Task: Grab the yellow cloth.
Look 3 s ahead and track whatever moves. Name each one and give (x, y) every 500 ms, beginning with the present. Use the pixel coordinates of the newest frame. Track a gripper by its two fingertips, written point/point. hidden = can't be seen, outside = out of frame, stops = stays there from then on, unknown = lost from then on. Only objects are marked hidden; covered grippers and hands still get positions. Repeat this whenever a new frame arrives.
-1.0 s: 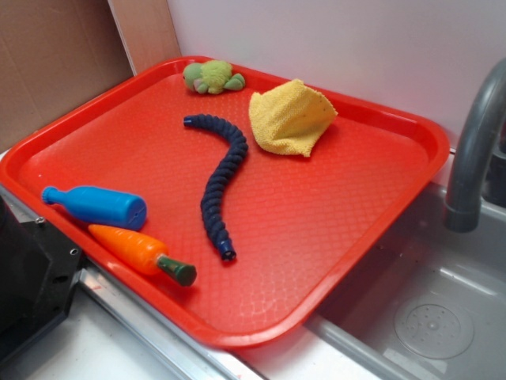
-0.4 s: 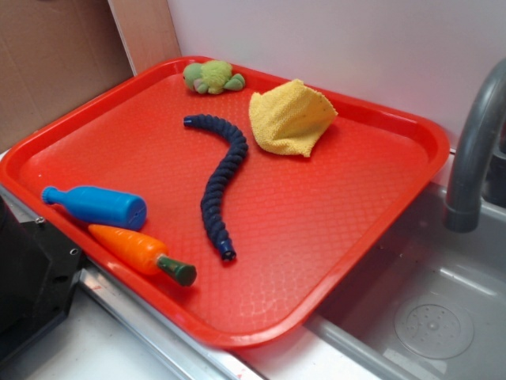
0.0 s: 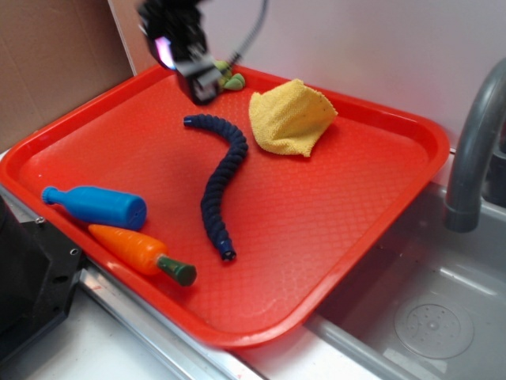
yellow cloth: (291, 118) (291, 118) (291, 118) (289, 120) (278, 128) (227, 107) (176, 87)
robot's right gripper: (177, 63)/(204, 89) (197, 80)/(223, 107) (229, 84)/(252, 115) (285, 80)/(297, 114) (287, 124)/(297, 149) (243, 125)/(248, 138) (160, 65)/(168, 70)

